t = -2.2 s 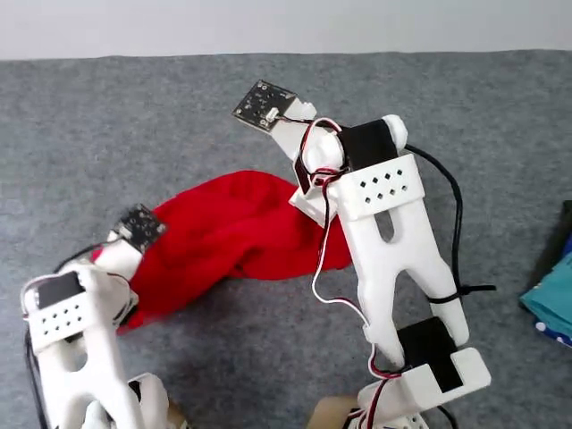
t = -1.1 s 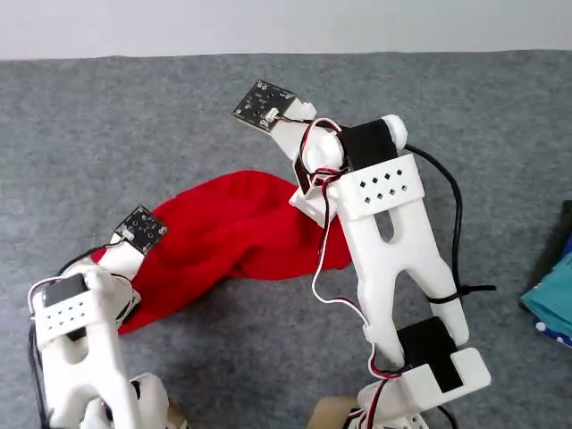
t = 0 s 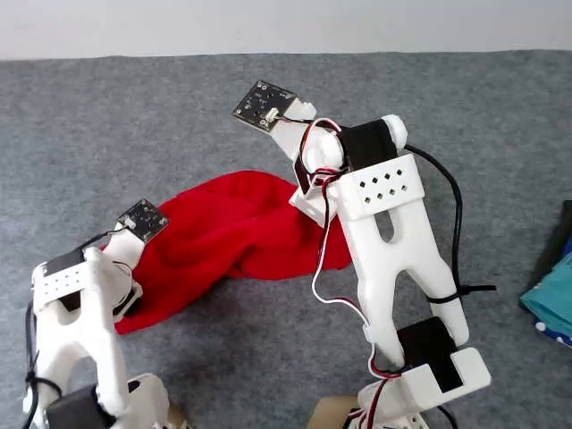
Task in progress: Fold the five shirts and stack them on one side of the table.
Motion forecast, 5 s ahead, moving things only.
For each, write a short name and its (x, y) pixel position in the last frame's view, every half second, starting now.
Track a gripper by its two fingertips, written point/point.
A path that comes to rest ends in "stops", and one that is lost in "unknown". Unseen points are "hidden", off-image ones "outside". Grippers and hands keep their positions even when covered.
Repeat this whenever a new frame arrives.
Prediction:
red shirt: (221, 245) (221, 245) (221, 245) (221, 245) (221, 245) (221, 245) (220, 240) (218, 222) (236, 228) (267, 250) (283, 269)
left gripper: (105, 288)/(124, 307) (113, 298)/(130, 319) (107, 282)/(124, 303) (108, 286)/(128, 307) (115, 302)/(126, 314) (118, 310)/(125, 316) (112, 293)/(119, 299) (89, 233)/(99, 239) (56, 219)/(70, 221) (16, 236)/(34, 233) (0, 272)/(5, 266)
right gripper: (336, 221)/(328, 227) (336, 221)/(328, 227) (336, 221)/(328, 227) (336, 221)/(328, 227) (336, 223)/(328, 230) (336, 223)/(328, 229) (341, 210)/(333, 217) (368, 166)/(357, 174) (436, 148)/(420, 160) (532, 148)/(507, 164) (570, 201)/(565, 216)

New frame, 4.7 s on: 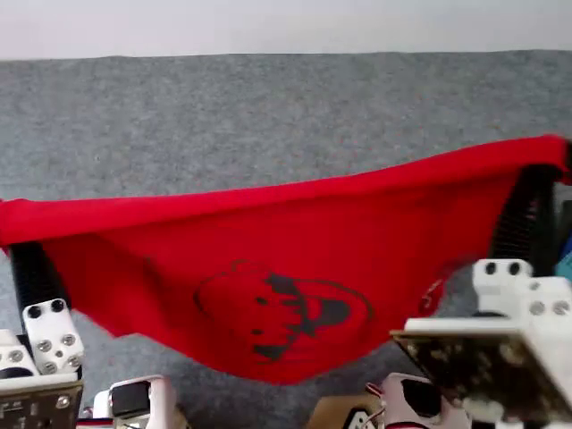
red shirt: (279, 259) (284, 278) (279, 295) (266, 280) (262, 289) (258, 298) (256, 304) (256, 304) (256, 304) (256, 303) (254, 298)
left gripper: (0, 243)/(20, 238) (0, 279)/(1, 273) (16, 255)/(22, 251) (82, 207)/(95, 209) (98, 224)/(110, 226) (114, 242)/(124, 243) (125, 253)/(133, 254) (125, 254)/(134, 256) (126, 256)/(135, 257) (126, 256)/(135, 257) (122, 247)/(131, 249)
right gripper: (570, 147)/(542, 166) (570, 223)/(570, 236) (554, 231)/(544, 244) (469, 206)/(452, 215) (399, 198)/(380, 206) (330, 190)/(309, 198) (278, 189)/(257, 196) (254, 198)/(234, 205) (235, 205)/(217, 212) (233, 207)/(221, 212) (242, 198)/(233, 202)

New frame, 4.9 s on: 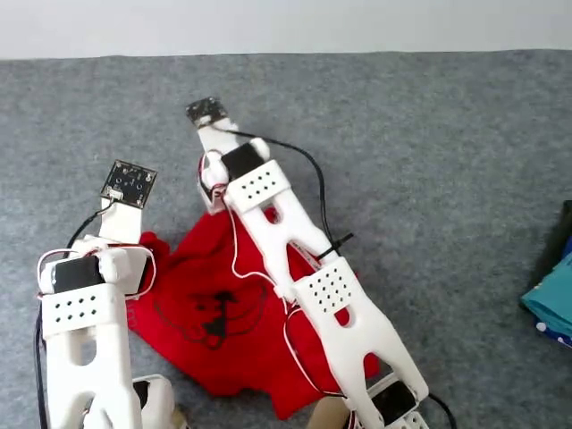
red shirt: (256, 303) (246, 279) (265, 222) (290, 230) (315, 238) (323, 244) (305, 249) (296, 247) (291, 240) (288, 230) (289, 203)
left gripper: (126, 256)/(135, 257) (105, 214)/(115, 216) (104, 147)/(116, 149) (99, 140)/(112, 151) (95, 133)/(107, 153) (74, 133)/(88, 159) (57, 139)/(74, 160) (76, 145)/(92, 160) (116, 151)/(130, 159) (151, 146)/(161, 149) (158, 100)/(169, 102)
right gripper: (232, 208)/(223, 213) (280, 156)/(270, 160) (349, 52)/(336, 57) (432, 88)/(411, 83) (514, 124)/(486, 109) (564, 152)/(535, 123) (551, 144)/(520, 119) (511, 133)/(484, 115) (455, 119)/(435, 110) (412, 101)/(397, 99) (420, 68)/(407, 66)

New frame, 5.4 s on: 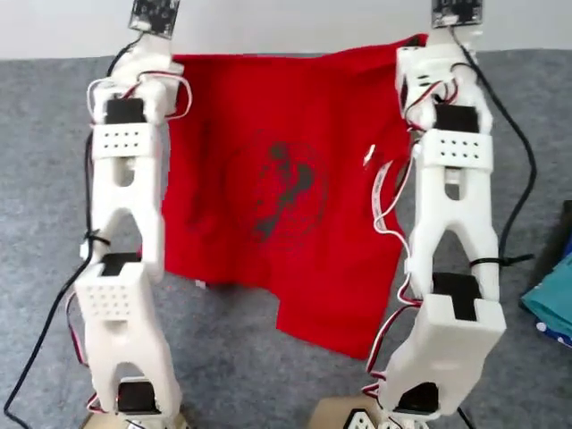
red shirt: (290, 181) (298, 174) (299, 170) (297, 171) (292, 201) (284, 222) (282, 226) (280, 229) stops
left gripper: (164, 63)/(174, 65) (184, 50)/(194, 53) (189, 44)/(199, 48) (187, 49)/(197, 52) (179, 104)/(187, 109) (169, 137)/(176, 144) (166, 153)/(172, 160) (163, 166)/(169, 173) (161, 172)/(167, 179) (155, 176)/(161, 184) (146, 179)/(152, 186)
right gripper: (427, 42)/(415, 40) (447, 38)/(436, 36) (449, 38)/(437, 36) (445, 49)/(433, 48) (424, 109)/(413, 111) (405, 173)/(395, 176) (396, 231)/(386, 235) (383, 282)/(374, 287) (366, 312)/(357, 317) (357, 322)/(347, 328) (360, 318)/(344, 327)

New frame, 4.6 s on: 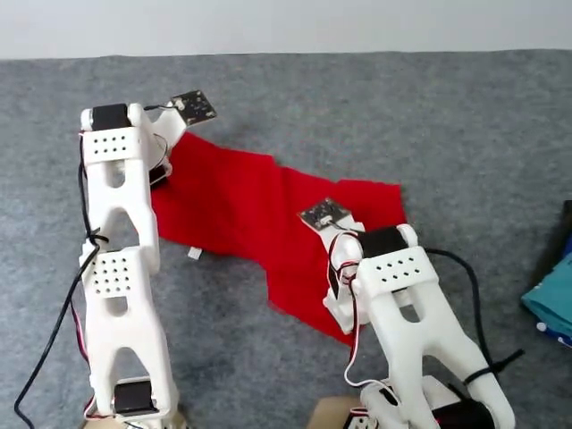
left gripper: (154, 178)/(160, 185) (144, 180)/(150, 187) (132, 200)/(139, 210) (107, 196)/(114, 215) (73, 181)/(87, 193) (64, 188)/(83, 196) (56, 194)/(76, 201) (68, 192)/(87, 199) (124, 179)/(143, 189) (179, 163)/(198, 173) (188, 176)/(206, 182)
right gripper: (357, 323)/(347, 329) (361, 317)/(343, 327) (357, 298)/(338, 309) (368, 284)/(347, 293) (369, 266)/(347, 274) (370, 228)/(350, 233) (395, 208)/(374, 208) (407, 189)/(387, 187) (397, 203)/(378, 200) (395, 206)/(376, 203) (379, 209)/(359, 207)

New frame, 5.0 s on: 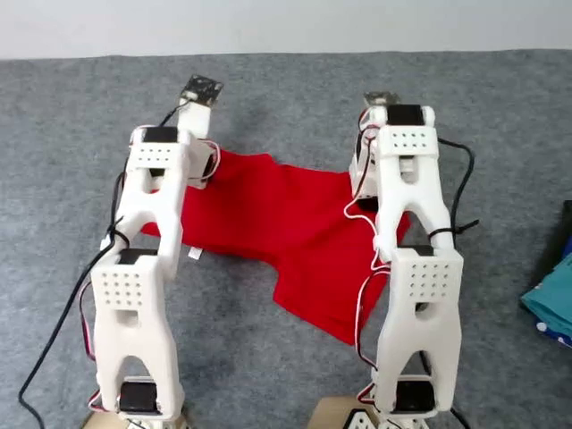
left gripper: (188, 176)/(206, 182) (168, 179)/(187, 185) (184, 167)/(205, 174) (176, 168)/(196, 174) (160, 173)/(180, 177) (171, 152)/(191, 157) (161, 125)/(184, 131) (212, 159)/(228, 170) (277, 219)/(279, 235) (333, 279)/(324, 299) (327, 317)/(319, 342)
right gripper: (379, 209)/(359, 207) (396, 213)/(376, 210) (380, 199)/(361, 197) (393, 205)/(373, 203) (400, 207)/(381, 205) (381, 184)/(360, 182) (388, 187)/(366, 186) (443, 214)/(422, 210) (495, 255)/(477, 247) (541, 299)/(525, 286) (565, 355)/(554, 337)

